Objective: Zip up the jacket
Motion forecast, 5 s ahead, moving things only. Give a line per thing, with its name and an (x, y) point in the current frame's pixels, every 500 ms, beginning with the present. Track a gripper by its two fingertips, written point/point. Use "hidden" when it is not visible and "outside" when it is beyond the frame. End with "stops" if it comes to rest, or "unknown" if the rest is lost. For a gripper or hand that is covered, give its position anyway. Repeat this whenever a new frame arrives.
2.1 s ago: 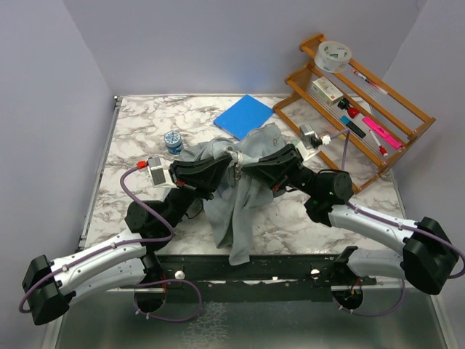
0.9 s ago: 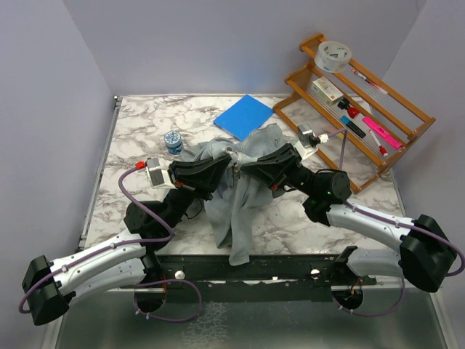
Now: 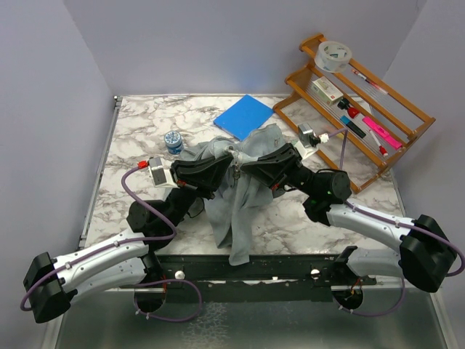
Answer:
grey jacket: (231, 182) (231, 182) (232, 182) (232, 182) (231, 183) (229, 189) (228, 194) stops
robot's left gripper: (230, 154)/(230, 154) (230, 154)/(230, 154) (232, 154)/(232, 154) (235, 154)/(235, 154) (239, 159)/(239, 159) (244, 171)/(244, 171) (247, 211)/(247, 211) (247, 218)/(247, 218) (245, 228)/(245, 228) (245, 231)/(245, 231) (243, 232)/(243, 232)
robot's right gripper: (241, 165)/(241, 165) (242, 162)/(242, 162) (242, 161)/(242, 160) (244, 158)/(244, 158) (243, 157)/(243, 157) (246, 169)/(246, 169) (251, 208)/(251, 208) (252, 215)/(252, 215) (263, 205)/(267, 204) (253, 195)/(261, 186) (241, 249)/(254, 233)

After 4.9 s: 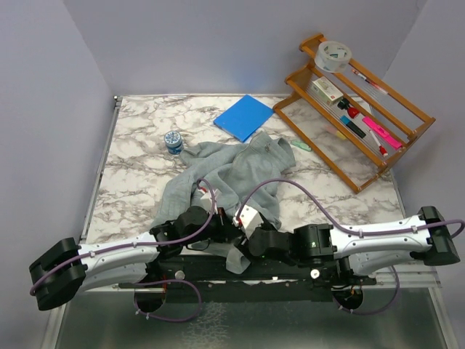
robot's left gripper: (244, 231)/(244, 231) (243, 232)/(243, 232) (242, 233)/(242, 233) (242, 232)/(242, 232) (241, 231)/(241, 231) (240, 227)/(240, 227) (237, 224)/(237, 224) (234, 223)/(237, 224) (230, 227)/(235, 227) (228, 218)/(235, 217) (231, 219)/(231, 219)
robot's right gripper: (242, 249)/(253, 233) (238, 247)/(249, 237) (242, 244)/(246, 241) (245, 241)/(245, 241) (246, 232)/(246, 232) (245, 225)/(245, 225) (243, 220)/(243, 220) (242, 217)/(242, 217) (240, 214)/(240, 214) stops

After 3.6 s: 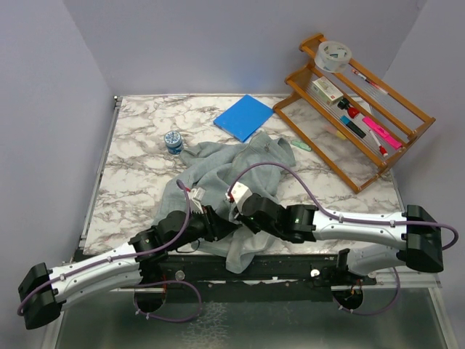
robot's left gripper: (234, 225)/(237, 226) (228, 224)/(234, 224) (229, 218)/(235, 217) (231, 219)/(231, 219) (232, 219)/(232, 219) (233, 216)/(233, 216) (235, 212)/(235, 212) (226, 216)/(228, 216) (215, 221)/(226, 219) (216, 215)/(221, 214) (219, 212)/(219, 212)
robot's right gripper: (243, 215)/(243, 215) (239, 215)/(239, 215) (238, 215)/(238, 215) (238, 214)/(238, 214) (240, 209)/(240, 209) (242, 203)/(242, 203) (243, 198)/(243, 198) (237, 203)/(237, 203) (227, 207)/(227, 207) (221, 211)/(221, 211) (222, 211)/(222, 211)

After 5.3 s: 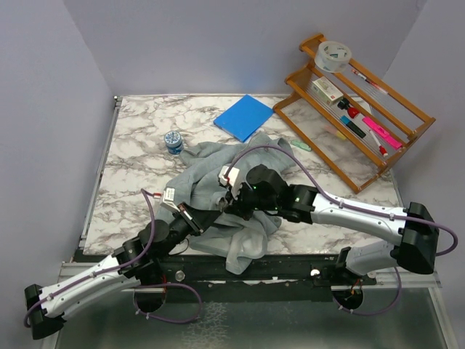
robot's left gripper: (219, 213)/(219, 213) (224, 212)/(224, 212) (223, 215)/(224, 215) (221, 221)/(226, 221) (223, 220)/(227, 220) (225, 217)/(225, 217) (226, 216)/(226, 216) (224, 223)/(224, 223) (225, 230)/(225, 230) (224, 238)/(224, 238) (220, 240)/(220, 240)
robot's right gripper: (225, 208)/(225, 208) (230, 204)/(230, 204) (230, 208)/(230, 208) (230, 207)/(230, 207) (229, 211)/(229, 211) (228, 212)/(228, 212) (231, 206)/(231, 206) (237, 201)/(244, 186) (234, 203)/(249, 190) (235, 173)/(256, 167) (235, 165)/(237, 164)

